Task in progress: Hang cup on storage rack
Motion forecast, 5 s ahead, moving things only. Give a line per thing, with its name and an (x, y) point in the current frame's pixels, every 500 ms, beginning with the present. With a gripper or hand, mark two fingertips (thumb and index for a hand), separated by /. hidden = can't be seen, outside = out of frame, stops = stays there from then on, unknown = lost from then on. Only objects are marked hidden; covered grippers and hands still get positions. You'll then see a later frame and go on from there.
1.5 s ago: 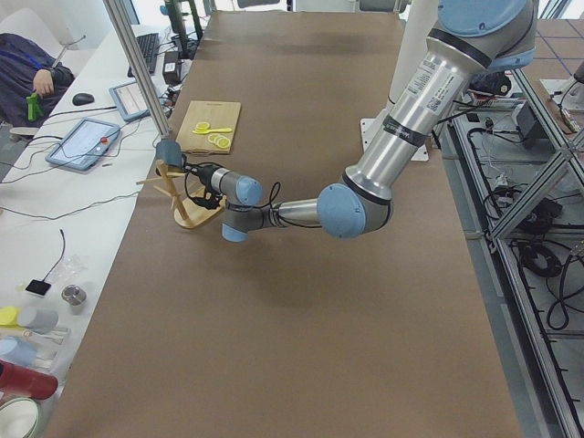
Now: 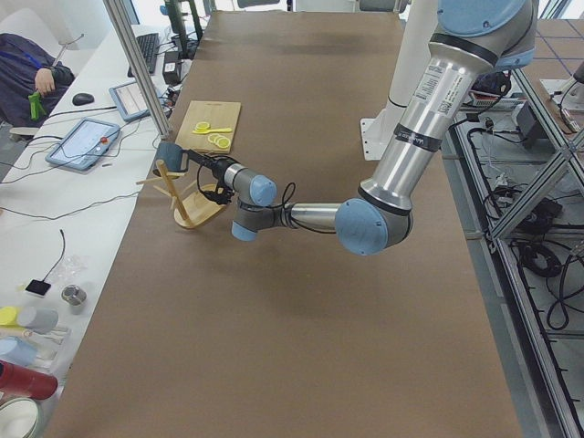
human hand on the left: outside outside outside outside outside outside outside (44, 95)/(46, 104) (54, 103)/(57, 110) stops
robot's left gripper: (209, 161)/(190, 153) (219, 153)/(200, 144) (242, 150)/(228, 131) (242, 164)/(245, 137) (228, 193)/(245, 170) (201, 230)/(225, 214) (184, 267)/(213, 256) (221, 316)/(245, 295) (267, 316)/(276, 285) (280, 330)/(280, 296) (277, 319)/(279, 286)

